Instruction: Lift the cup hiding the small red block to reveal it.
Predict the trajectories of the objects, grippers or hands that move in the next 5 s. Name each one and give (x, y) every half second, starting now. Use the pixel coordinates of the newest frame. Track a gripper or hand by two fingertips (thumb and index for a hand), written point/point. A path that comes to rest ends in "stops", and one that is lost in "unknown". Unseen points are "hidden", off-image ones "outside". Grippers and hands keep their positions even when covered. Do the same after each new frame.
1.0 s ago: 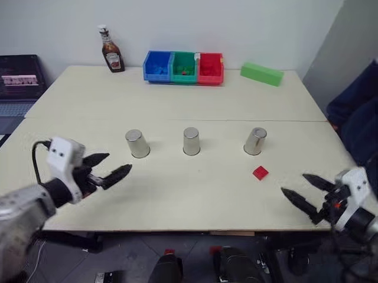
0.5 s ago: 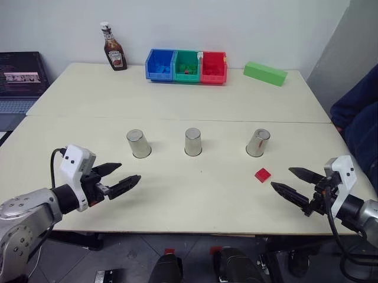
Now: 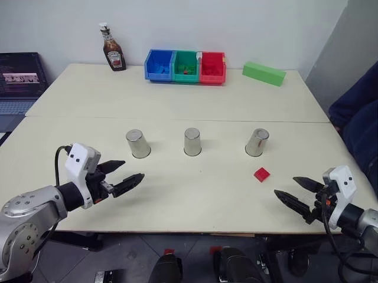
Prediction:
metal cup: (257, 143) (257, 143) (262, 146) (265, 164) (257, 148) (233, 147) (209, 145) (200, 144) stops
metal cup: (192, 142) (192, 142) (192, 142) (192, 142) (197, 142) (224, 143) (251, 144) (262, 144) stops
left gripper: (125, 162)/(144, 175) (127, 162)/(146, 176) (127, 162)/(145, 176) (125, 162)/(144, 175) (124, 160)/(143, 173) (124, 159)/(142, 173) (124, 159)/(142, 172) (126, 158)/(144, 172) (133, 155)/(151, 172) (185, 140)/(202, 156) (201, 133)/(217, 145)
right gripper: (292, 178)/(274, 190) (295, 180)/(276, 192) (295, 180)/(276, 192) (294, 179)/(275, 190) (292, 176)/(273, 188) (290, 175)/(270, 187) (287, 174)/(268, 186) (286, 171)/(267, 183) (285, 167)/(266, 180) (273, 157)/(256, 173) (276, 161)/(258, 176)
hand on the left: outside (338, 121)/(333, 126) (274, 147)/(252, 146) (275, 168)/(255, 168) (268, 153)/(249, 152) (254, 145)/(234, 139) (241, 137)/(219, 126) (260, 122)/(243, 117) outside outside outside
hand on the right: outside outside outside outside (250, 123)/(224, 105) (258, 130)/(234, 123) (266, 137)/(244, 142) (283, 141)/(260, 152) outside outside outside

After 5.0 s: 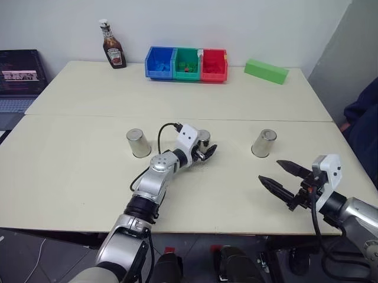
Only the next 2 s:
metal cup: (202, 144) (191, 141) (172, 145) (168, 158) (166, 161)
left gripper: (201, 133)/(217, 145) (187, 133)/(203, 140) (166, 136)/(185, 143) (156, 149)/(175, 159) (141, 156)/(158, 172)

